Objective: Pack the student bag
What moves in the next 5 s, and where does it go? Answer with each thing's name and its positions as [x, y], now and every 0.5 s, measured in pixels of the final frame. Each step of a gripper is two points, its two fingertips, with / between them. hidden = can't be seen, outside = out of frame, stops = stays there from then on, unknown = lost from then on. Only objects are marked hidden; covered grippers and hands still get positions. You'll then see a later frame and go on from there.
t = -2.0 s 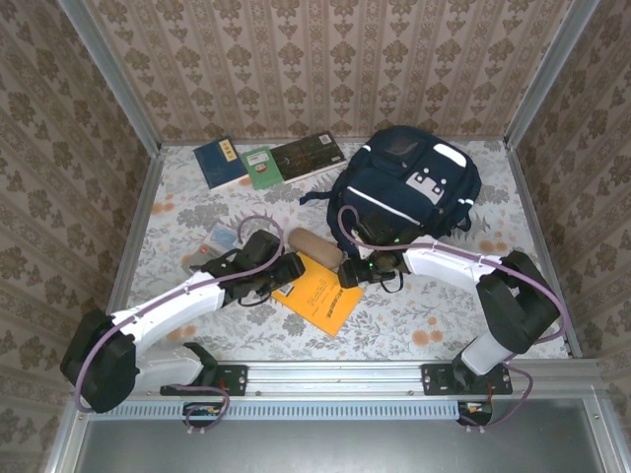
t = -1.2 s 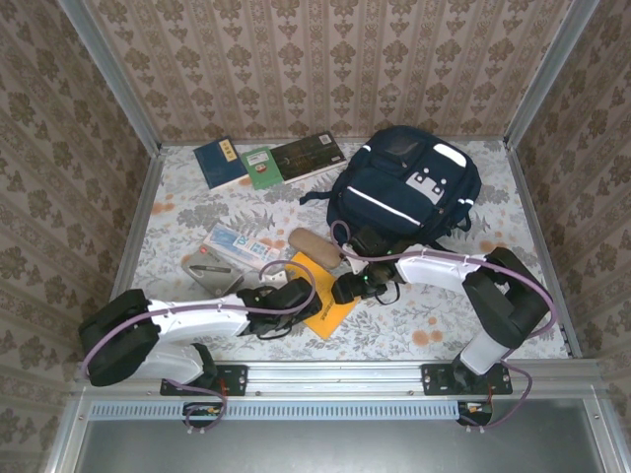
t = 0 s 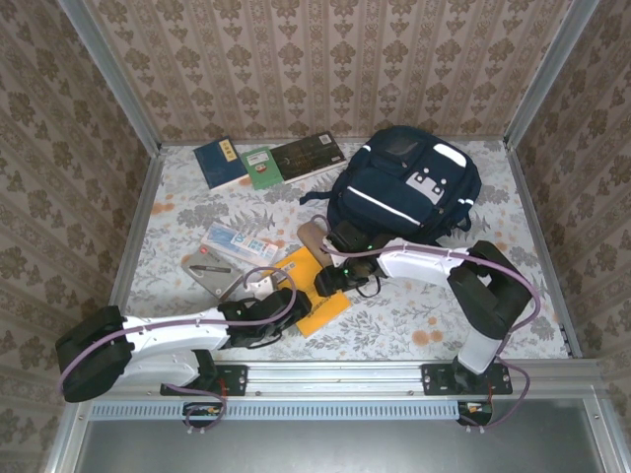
yellow book: [306, 292] [305, 292] [305, 290] [308, 285] [307, 282] [302, 271] [293, 254] [285, 238] [286, 237] [285, 232] [289, 224]
navy backpack: [403, 191] [403, 191] [403, 191] [403, 191] [405, 190] [406, 190] [406, 190] [406, 191] [407, 191] [393, 213] [386, 228]
tan glasses case: [318, 245] [317, 245] [320, 245] [325, 244] [328, 242] [330, 241] [330, 241] [330, 241] [330, 241] [300, 252] [276, 259]
clear plastic stationery case: [240, 245] [240, 245] [239, 244] [238, 241] [238, 241] [236, 240] [233, 237] stops
robot's left gripper: [282, 314]/[303, 301] [283, 313]/[303, 301] [286, 309]/[305, 301] [286, 301]/[302, 294] [292, 288]/[303, 280] [291, 289]/[292, 288] [273, 272]/[275, 270] [267, 239]/[269, 237] [270, 238]/[272, 236] [269, 235]/[271, 233] [270, 228]/[272, 226]
robot's right gripper: [321, 290]/[339, 284] [324, 292]/[338, 288] [322, 291]/[335, 289] [322, 291]/[335, 289] [320, 292]/[333, 290] [318, 295]/[331, 293] [337, 242]/[353, 241] [365, 212]/[384, 208] [370, 219]/[388, 210] [368, 220]/[369, 220] [336, 228]/[337, 228]

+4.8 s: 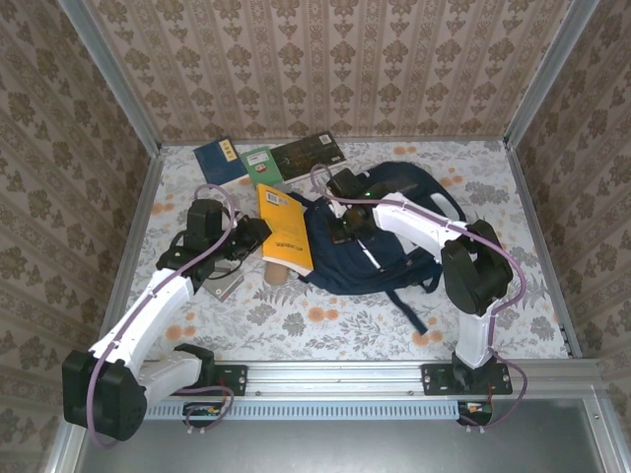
yellow book: [285, 230] [295, 215] [296, 215] [320, 207] [349, 203] [361, 210] [363, 213] [366, 216] [369, 221] hidden hidden
navy backpack: [383, 230] [391, 227] [392, 219] [387, 215] [380, 209] stops
robot's left gripper: [269, 231]/[271, 229] [274, 223]/[276, 221] [281, 219]/[283, 217] [308, 207]/[309, 205] [334, 205]/[335, 203] [347, 229]/[348, 227] [364, 215]/[366, 213] [366, 219]/[369, 217] [352, 237]/[365, 228] [357, 230]/[357, 229] [368, 216]/[369, 215]
robot's right gripper: [337, 236]/[338, 236] [349, 207]/[350, 207] [357, 189]/[358, 190] [353, 183]/[354, 183] [351, 173]/[352, 173] stops

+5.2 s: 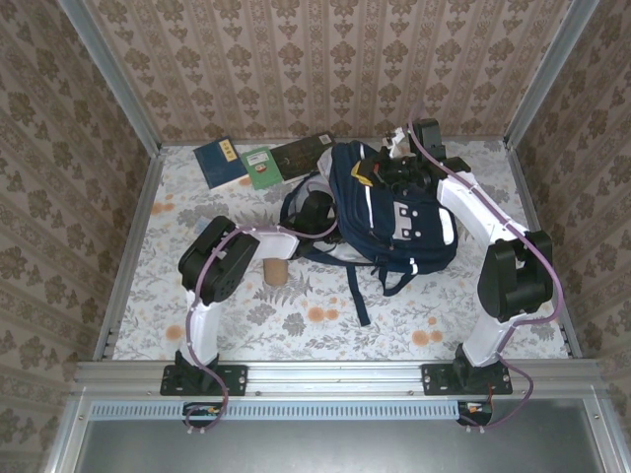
navy backpack: [379, 210] [384, 218] [395, 235] [402, 237] [402, 237] [402, 237] [402, 237] [403, 237] stops
black book: [308, 157] [308, 157] [308, 157] [308, 157] [308, 157] [308, 160] [308, 166] [309, 184] [311, 198] [308, 204] [301, 211]
robot's left gripper: [361, 228]/[369, 222] [332, 222]/[349, 213] [309, 218]/[328, 211] [282, 200]/[297, 195] [296, 168]/[297, 168] [302, 156]/[302, 156] [292, 179]/[292, 179] [302, 216]/[302, 216] [285, 169]/[285, 169] [288, 191]/[288, 191] [275, 226]/[276, 225]
robot's right gripper: [352, 174]/[352, 174] [355, 186]/[356, 186] [368, 214]/[369, 215] [363, 222]/[373, 225] [352, 204]/[381, 212] [355, 198]/[384, 208] [352, 200]/[380, 209] [324, 206]/[353, 214] [309, 214]/[335, 222] [298, 221]/[317, 226] [305, 226]/[311, 227]

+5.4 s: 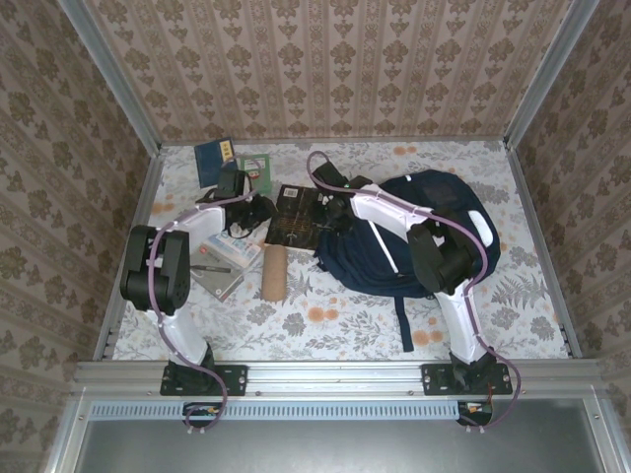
navy backpack: [407, 235] [408, 235] [410, 235] [411, 235] [412, 235] [419, 236] [426, 236] [428, 236] stops
black book: [294, 217] [294, 217] [294, 218] [296, 217] [301, 216] [306, 218] [314, 218] [314, 218] [309, 217] [311, 215] [321, 210]
robot's left gripper: [268, 216]/[274, 212] [266, 215]/[275, 210] [267, 220]/[277, 215] [278, 214]/[284, 207] [280, 210]/[286, 204] [279, 223]/[286, 218] [275, 224]/[283, 218] [277, 221]/[286, 216] [284, 219]/[294, 213] [285, 219]/[294, 213] [298, 204]/[303, 197]
robot's right gripper: [317, 225]/[325, 226] [316, 216]/[325, 217] [316, 220]/[326, 221] [310, 219]/[320, 221] [311, 219]/[320, 221] [317, 217]/[330, 220] [328, 217]/[343, 220] [331, 218]/[346, 222] [322, 216]/[336, 219] [322, 215]/[335, 219] [328, 211]/[341, 215]

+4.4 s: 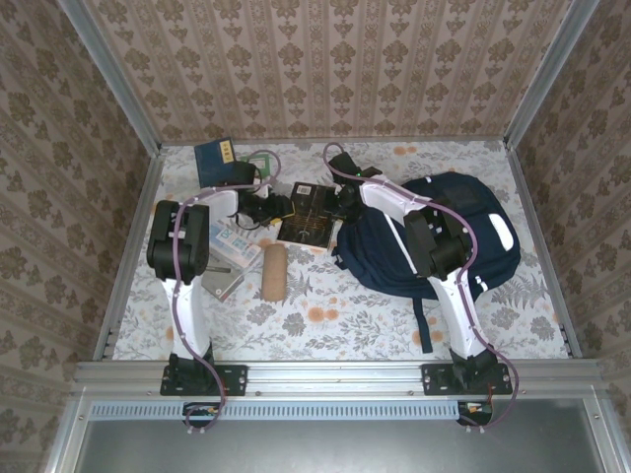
navy backpack: [428, 236] [432, 237] [432, 237] [432, 237] [432, 237] [432, 237] [432, 237] [432, 237] [432, 237] [428, 233] [417, 222]
black book: [309, 217] [320, 210] [322, 210] [324, 210] [326, 210] [322, 208] [317, 206] [311, 197] [302, 186] [306, 190] [326, 194]
robot's left gripper: [284, 219]/[294, 214] [297, 205]/[302, 198] [298, 208]/[304, 202] [311, 200]/[316, 194] [306, 205]/[313, 197] [297, 220]/[305, 215] [303, 220]/[306, 218] [297, 196]/[299, 194] [290, 191]/[293, 189] [282, 200]/[285, 198] [300, 210]/[302, 208]
robot's right gripper: [322, 215]/[335, 219] [328, 211]/[341, 215] [328, 211]/[341, 215] [328, 211]/[341, 215] [327, 211]/[341, 215] [326, 212]/[340, 216] [323, 211]/[340, 215] [341, 199]/[367, 197] [380, 249]/[398, 244] [385, 242]/[386, 242] [380, 198]/[380, 198]

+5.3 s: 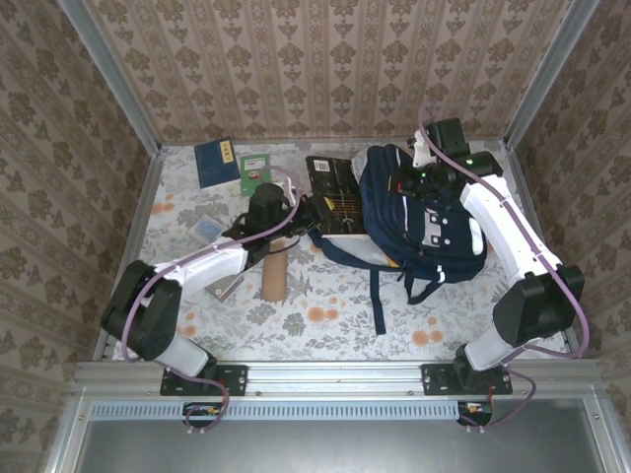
navy backpack: [410, 216] [410, 216] [410, 216] [410, 216] [408, 216] [406, 218] [405, 220] [399, 229] [396, 235] stops
black book: [337, 197] [364, 211] [374, 210] [377, 208] hidden hidden hidden hidden hidden hidden hidden
robot's left gripper: [329, 207]/[331, 205] [358, 230]/[360, 228] [364, 209]/[366, 207] [372, 236]/[374, 234] [402, 225]/[405, 223] [397, 232]/[411, 225] [351, 218]/[373, 211] [281, 195]/[304, 186] [238, 177]/[258, 166] [220, 168]/[236, 155] [234, 185]/[248, 171]
robot's right gripper: [391, 186]/[392, 187] [389, 184]/[390, 184] [389, 185]/[389, 185] [389, 183]/[390, 184] [388, 183]/[388, 183] [388, 183]/[389, 183] [383, 188]/[384, 189] [368, 219]/[369, 219] [362, 232]/[363, 232] [360, 233]/[361, 233] [355, 233]/[362, 233]

